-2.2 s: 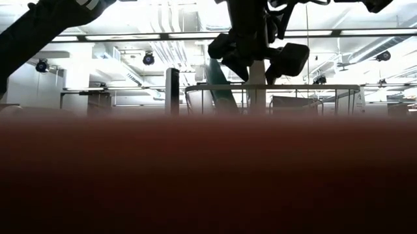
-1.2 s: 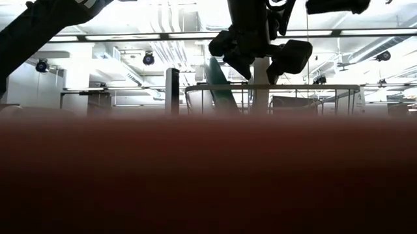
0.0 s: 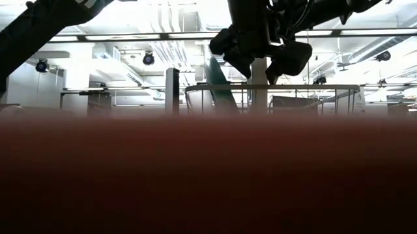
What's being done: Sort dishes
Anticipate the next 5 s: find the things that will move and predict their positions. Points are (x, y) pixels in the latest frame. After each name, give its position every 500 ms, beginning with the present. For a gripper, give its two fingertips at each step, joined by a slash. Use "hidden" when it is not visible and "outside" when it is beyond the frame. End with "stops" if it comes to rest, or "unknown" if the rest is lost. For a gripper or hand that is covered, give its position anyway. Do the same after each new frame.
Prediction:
white plate: (259, 94) (265, 94) (279, 106) (291, 118) stops
left gripper: (249, 79)/(270, 85) (246, 70)/(269, 75) (242, 58)/(267, 64) (245, 57)/(268, 64) (247, 71)/(259, 78) (261, 83)/(269, 85) (266, 102)/(273, 105) (260, 114)/(267, 116) (256, 119)/(264, 121) (259, 117)/(267, 119) (262, 115)/(270, 117)
right gripper: (259, 40)/(263, 51) (264, 45)/(269, 55) (268, 52)/(273, 58) (276, 60)/(280, 61) (300, 75)/(303, 76) (296, 60)/(299, 62) (291, 79)/(294, 80) (290, 94)/(298, 95) (297, 101)/(307, 101) (315, 99)/(323, 99) (334, 98)/(339, 98)

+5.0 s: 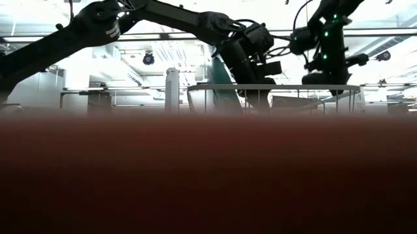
left gripper: (262, 115)/(270, 117) (260, 116)/(267, 118) (261, 111)/(267, 113) (263, 107)/(267, 108) (260, 108)/(265, 109) (257, 113)/(263, 114) (255, 114)/(261, 115) (259, 112)/(264, 113) (262, 109)/(267, 111) (255, 114)/(262, 116) (248, 121)/(257, 123)
right gripper: (334, 98)/(339, 98) (330, 108)/(336, 108) (320, 84)/(324, 85) (313, 73)/(318, 75) (315, 86)/(323, 88) (320, 104)/(335, 108) (312, 109)/(328, 113) (312, 100)/(321, 104) (295, 92)/(300, 94) (287, 112)/(294, 113) (284, 125)/(294, 127)

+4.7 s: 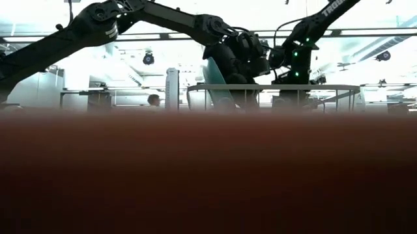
white plate: (292, 118) hidden hidden hidden hidden (298, 118) (298, 117) (294, 112) (281, 102) (271, 98) (270, 98)
green plate: (220, 94) (221, 94) (222, 92) (227, 93) stops
left gripper: (251, 117)/(259, 118) (246, 124)/(255, 125) (246, 124)/(255, 125) (255, 127)/(264, 129) (253, 127)/(262, 129) (261, 128)/(269, 130) (262, 129)/(270, 131) (262, 129)/(270, 131) (261, 127)/(270, 129) (258, 125)/(266, 127) (258, 124)/(267, 126)
right gripper: (286, 122)/(295, 124) (283, 127)/(293, 129) (283, 127)/(293, 129) (285, 127)/(295, 129) (289, 125)/(301, 127) (287, 109)/(298, 112) (292, 113)/(303, 115) (296, 105)/(307, 108) (284, 89)/(296, 93) (272, 85)/(284, 89) (270, 85)/(282, 89)

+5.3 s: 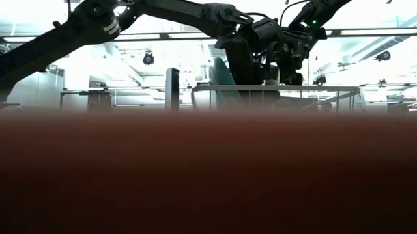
white plate: (270, 98) (269, 97) (266, 98) (263, 98) (259, 98) (259, 98) (279, 115) (288, 120) (289, 120) stops
green plate: (226, 94) (224, 93) (220, 92) (216, 92) (210, 92) (205, 92) (205, 92) (207, 92) stops
wire dish rack: (276, 110) (274, 109) (271, 109) (267, 109) (262, 108) (257, 107) (257, 107) (259, 107) stops
left gripper: (259, 123)/(267, 125) (257, 120)/(265, 122) (253, 108)/(259, 111) (242, 86)/(251, 92) (233, 63)/(246, 73) (245, 87)/(254, 90) (246, 90)/(250, 95) (245, 94)/(248, 98) (242, 113)/(247, 116) (242, 118)/(248, 121) (249, 104)/(253, 101)
right gripper: (270, 85)/(282, 89) (268, 85)/(281, 89) (267, 85)/(280, 89) (268, 80)/(279, 84) (269, 72)/(277, 78) (270, 68)/(279, 77) (274, 59)/(279, 64) (285, 72)/(288, 75) (309, 98)/(320, 98) (311, 98)/(333, 101) (295, 89)/(298, 91)

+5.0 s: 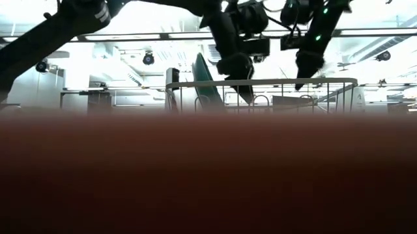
white plate: (292, 120) (292, 120) (292, 118) (295, 110) (298, 109) (300, 108) (301, 106) (300, 100) (302, 90) (307, 68) (302, 55)
green plate: (209, 92) (209, 92) (209, 92) (209, 92) (211, 92) (213, 92) (216, 91) (219, 88) (225, 88) (227, 93) (227, 93)
wire dish rack: (261, 107) (261, 107) (261, 107) (262, 107) (264, 107) (266, 107) (269, 107) (270, 109) (272, 109) stops
left gripper: (249, 104)/(253, 101) (252, 111)/(258, 111) (253, 118)/(260, 119) (244, 123)/(252, 125) (246, 125)/(254, 127) (248, 125)/(255, 127) (251, 123)/(258, 125) (259, 112)/(265, 113) (264, 103)/(270, 105) (270, 81)/(276, 82) (271, 24)/(277, 22)
right gripper: (295, 89)/(298, 91) (294, 102)/(301, 104) (294, 111)/(304, 113) (296, 103)/(305, 105) (292, 96)/(302, 99) (289, 93)/(299, 95) (286, 88)/(297, 90) (285, 75)/(296, 76) (288, 59)/(300, 61) (293, 36)/(306, 37) (294, 20)/(306, 21)

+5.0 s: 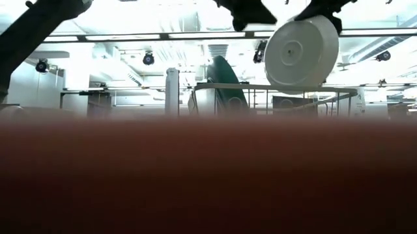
white plate: (302, 55) (301, 68) (300, 77) (301, 86) (302, 94) (302, 98) (309, 105) stops
green plate: (227, 93) (227, 93) (227, 93) (228, 93) (228, 92) (228, 92) (228, 92) (226, 92) (226, 92) (224, 93) (216, 94)
wire dish rack: (275, 109) (275, 109) (275, 109) (275, 109) (276, 109) (276, 109) (276, 109) (274, 109) (274, 109) (271, 110) (263, 111)
left gripper: (271, 24)/(277, 22) outside outside (221, 5)/(224, 6) (233, 10)/(236, 9) (257, 18)/(261, 15) (256, 24)/(261, 21) (255, 38)/(260, 36) (229, 71)/(234, 71) (206, 102)/(210, 103) (198, 112)/(202, 113)
right gripper: (294, 20)/(306, 21) (294, 30)/(305, 31) (296, 39)/(306, 40) (299, 49)/(308, 50) (299, 59)/(309, 61) (298, 67)/(309, 69) (304, 85)/(315, 88) (319, 79)/(338, 86) (344, 80)/(359, 87) (364, 83)/(376, 90) (363, 90)/(374, 96)

